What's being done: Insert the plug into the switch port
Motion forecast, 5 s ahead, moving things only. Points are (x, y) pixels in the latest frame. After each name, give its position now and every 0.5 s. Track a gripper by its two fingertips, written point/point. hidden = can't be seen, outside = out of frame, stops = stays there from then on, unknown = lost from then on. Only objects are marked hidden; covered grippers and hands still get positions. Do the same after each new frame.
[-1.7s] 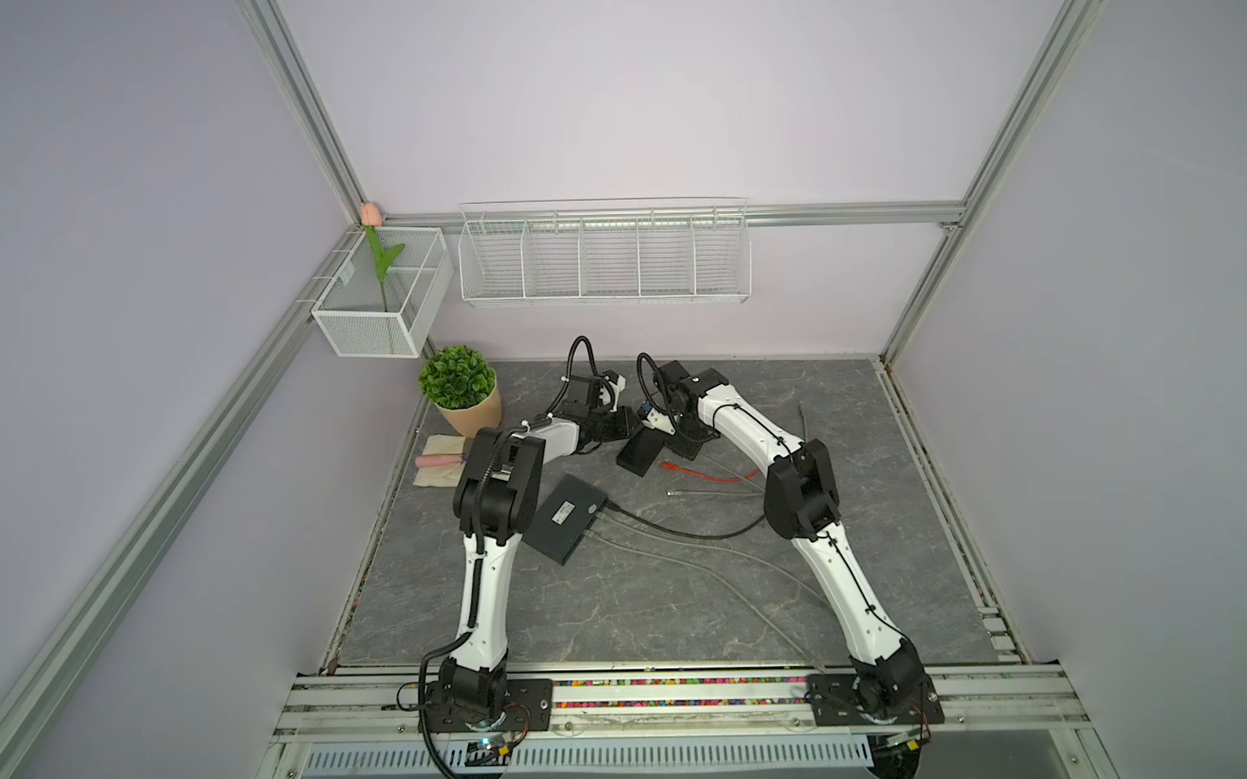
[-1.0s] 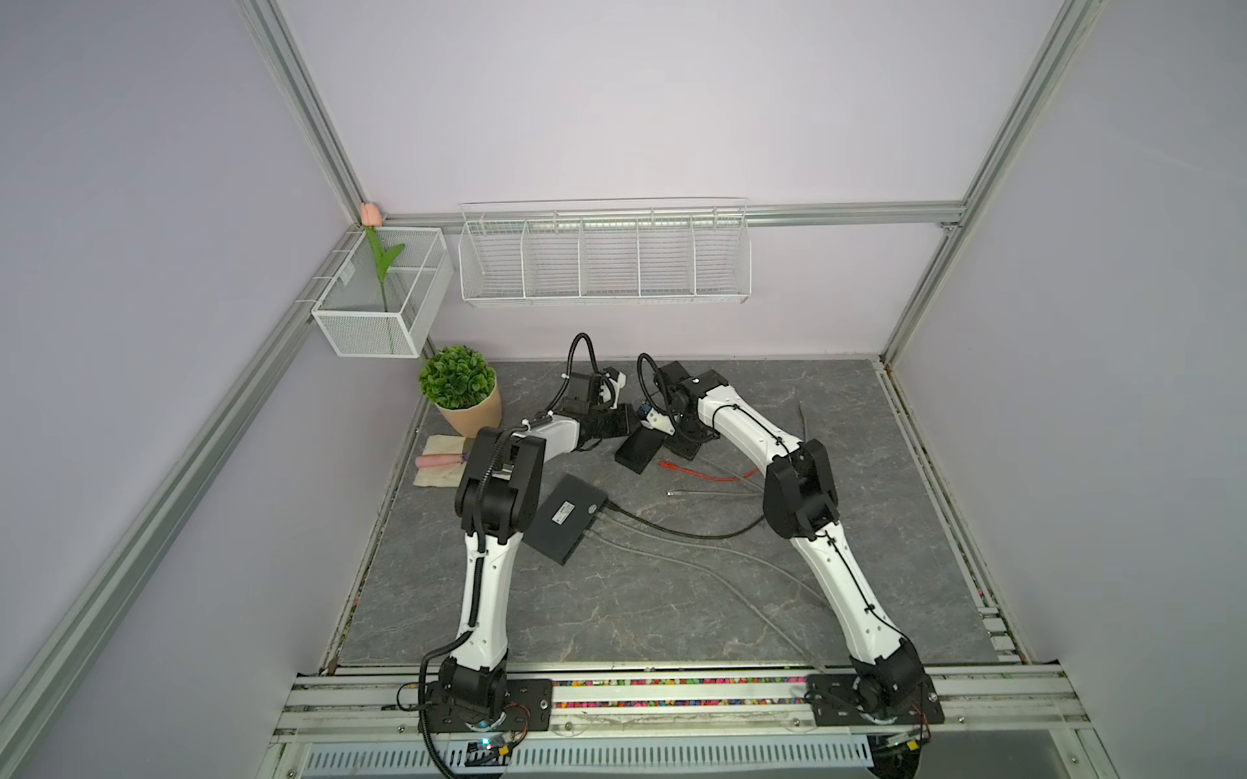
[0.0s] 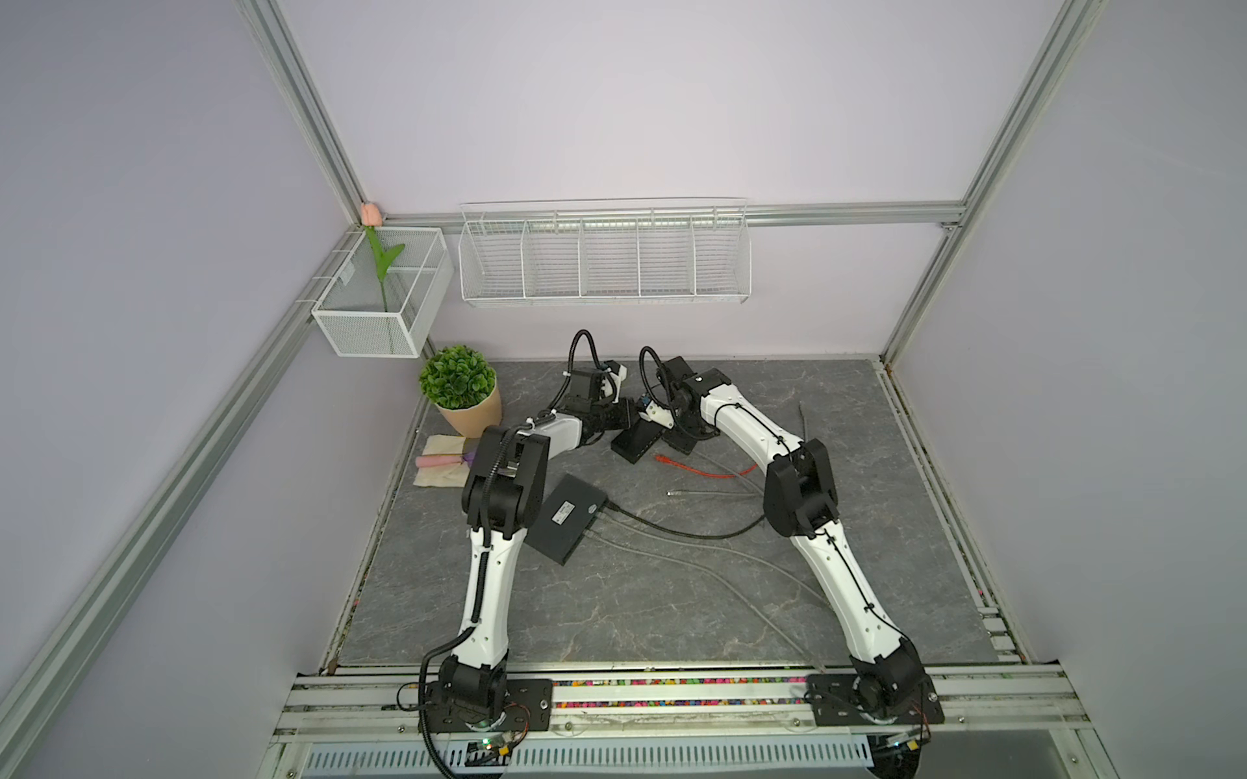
red ethernet cable: (713, 473) (713, 473) (714, 475) (722, 474) (733, 471) (742, 470) (739, 472) (732, 472) (705, 447) (698, 411) (688, 470)
left gripper: (643, 419)/(637, 407) (644, 419)/(639, 407) (642, 424)/(638, 412) (638, 430)/(634, 417) (634, 435)/(630, 420) (629, 439)/(626, 421) (622, 424)/(628, 404) (619, 413)/(631, 391) (617, 405)/(620, 387) (623, 391)/(606, 384) (631, 418)/(613, 412)
right gripper: (674, 452)/(668, 446) (674, 452)/(668, 446) (674, 453)/(668, 447) (676, 459)/(670, 453) (678, 467)/(673, 460) (680, 474)/(676, 466) (681, 450)/(679, 442) (679, 436)/(677, 429) (674, 399)/(676, 393) (689, 359)/(691, 352) (680, 414)/(682, 408)

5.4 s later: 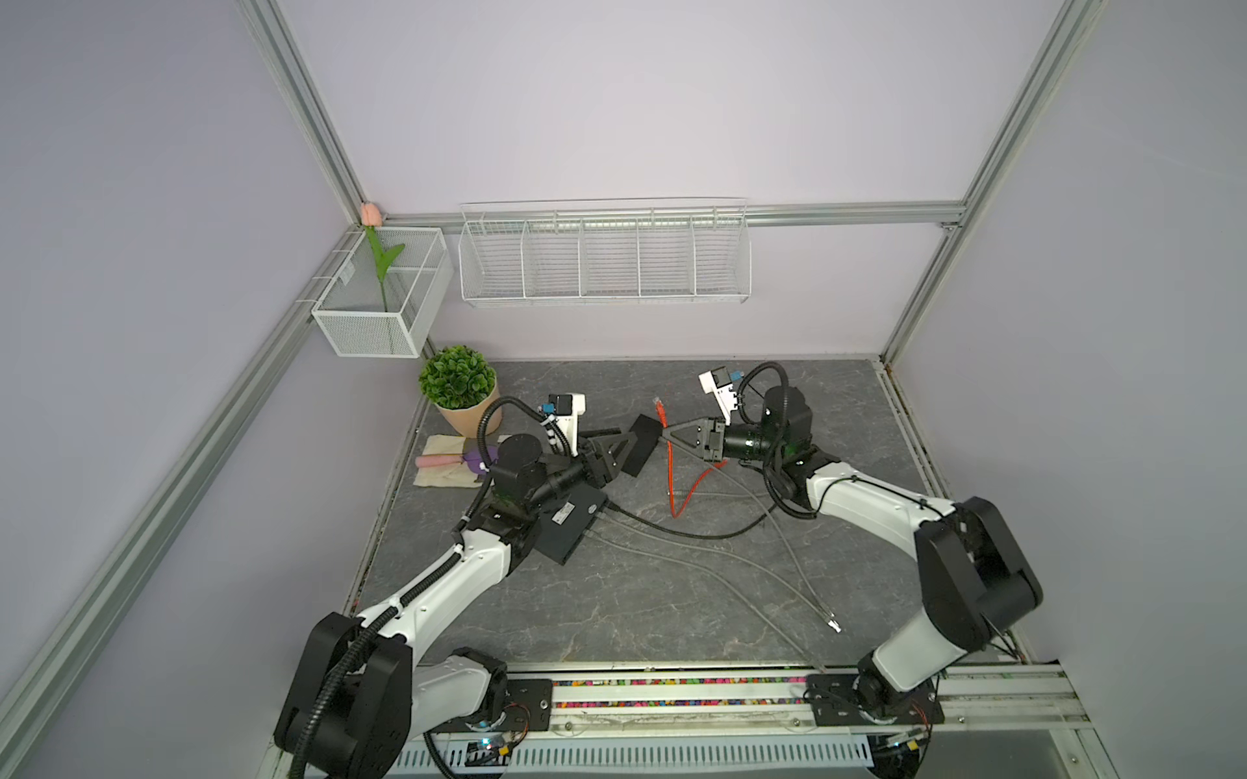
red ethernet cable: (674, 497) (674, 404) (702, 408) (705, 391) (699, 417) (719, 388) (727, 413) (709, 432) (699, 387) (726, 321) (805, 288)
grey ethernet cable: (766, 501) (752, 502) (752, 498) (758, 493) stops
right gripper: (664, 434)/(664, 428) (676, 344)/(678, 337) (751, 339)/(753, 331) (740, 315)/(742, 308) (729, 356)/(733, 349) (752, 315)/(756, 308) (780, 347)/(784, 341) (770, 382)/(772, 374) (759, 349)/(763, 341) (796, 294)/(801, 286) (870, 264)/(878, 254)

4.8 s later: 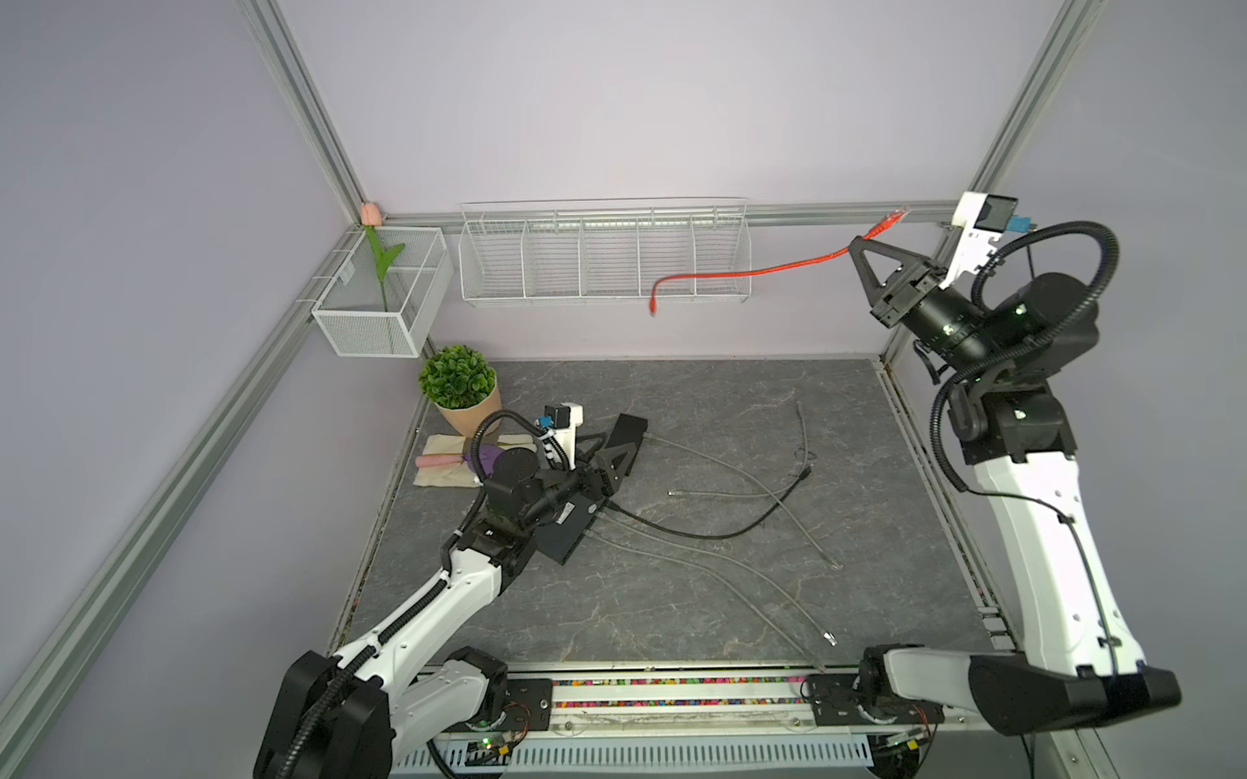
red ethernet cable: (768, 269) (861, 317) hidden (776, 454) (761, 463) (746, 474) (740, 477) (735, 478) (717, 491) (710, 489) (712, 473)
left gripper: (635, 448)/(610, 438) (633, 448)/(608, 438) (637, 454)/(613, 446) (649, 468)/(629, 467) (660, 468)/(644, 464) (670, 467)/(659, 458) (672, 464)/(661, 456) (672, 463)/(660, 455) (664, 460)/(658, 450) (658, 460)/(653, 450) (641, 445)/(641, 432)
right gripper: (850, 247)/(857, 238) (900, 288)/(908, 278) (765, 446)/(762, 439) (720, 484)/(716, 476) (702, 489)/(698, 481) (688, 491)/(684, 483) (684, 487)/(680, 479) (682, 485)/(678, 478) (682, 490)/(680, 484) (675, 482)/(675, 475) (675, 460)/(675, 452)

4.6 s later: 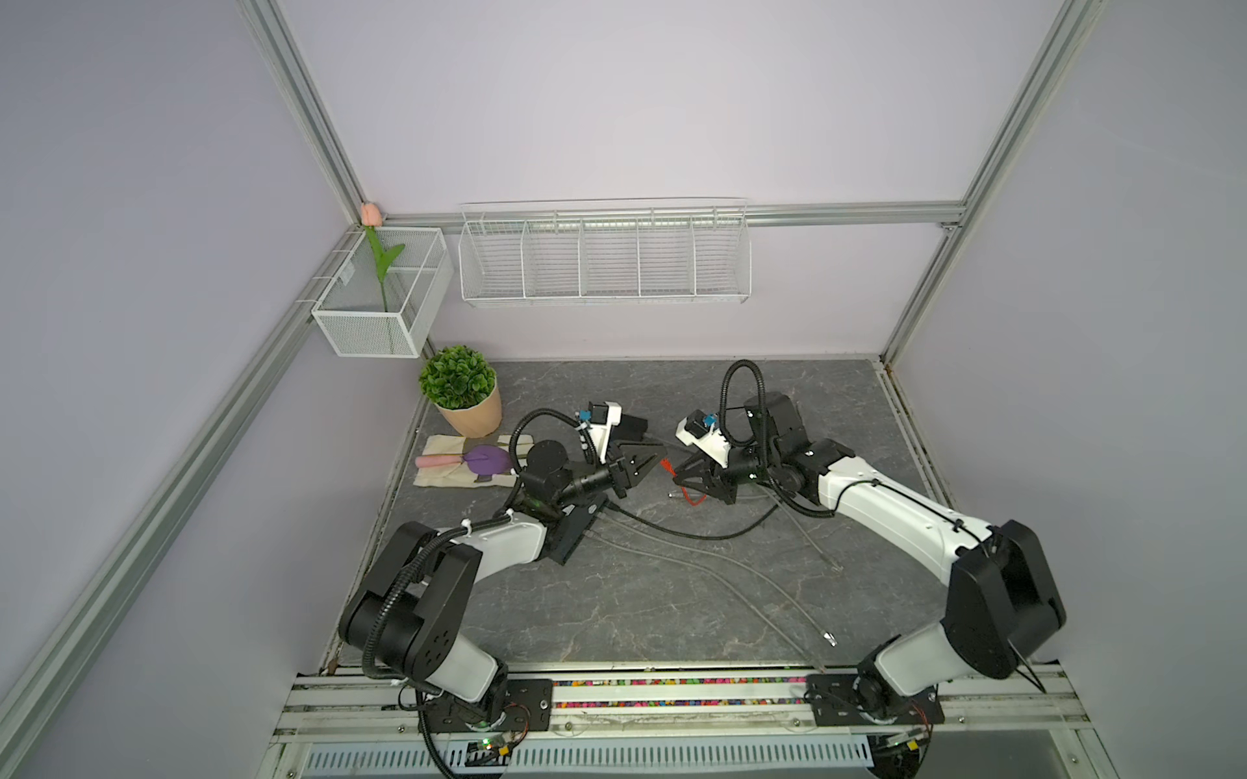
red ethernet cable: (709, 489) (713, 470) (716, 451) (721, 438) (733, 445) (742, 449) stops
left gripper: (657, 460)/(653, 450) (639, 443)/(639, 430) (620, 426)/(626, 410) (607, 415)/(615, 396) (612, 423)/(613, 408) (617, 430)/(613, 416) (619, 434)/(615, 419) stops
right gripper: (674, 481)/(674, 473) (676, 457)/(675, 449) (677, 432)/(676, 425) (677, 417)/(675, 409) (672, 439)/(668, 431) (667, 453)/(663, 445) stops

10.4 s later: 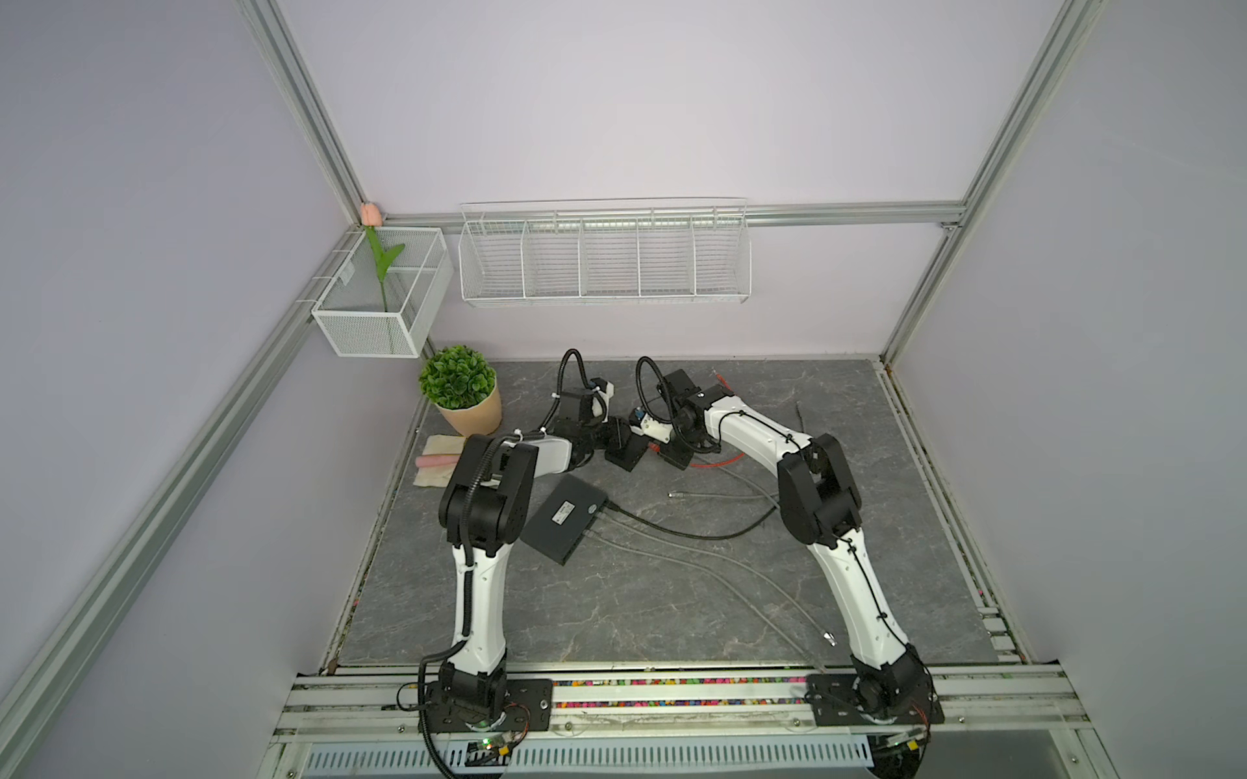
left gripper: (627, 442)/(629, 425) (631, 442)/(633, 425) (635, 442)/(636, 425) (638, 442)/(640, 425) (633, 444)/(632, 425) (620, 467)/(615, 448) (633, 481)/(631, 462) (640, 481)/(638, 464) (644, 478)/(642, 460) (648, 469)/(657, 450) (651, 468)/(662, 450)
right gripper: (662, 460)/(659, 452) (666, 460)/(662, 452) (671, 460)/(667, 452) (672, 458)/(668, 450) (661, 436)/(654, 428) (677, 477)/(671, 469) (693, 490)/(689, 481) (692, 492)/(687, 483) (690, 491)/(686, 481) (694, 478)/(691, 470) (691, 475)/(687, 467)

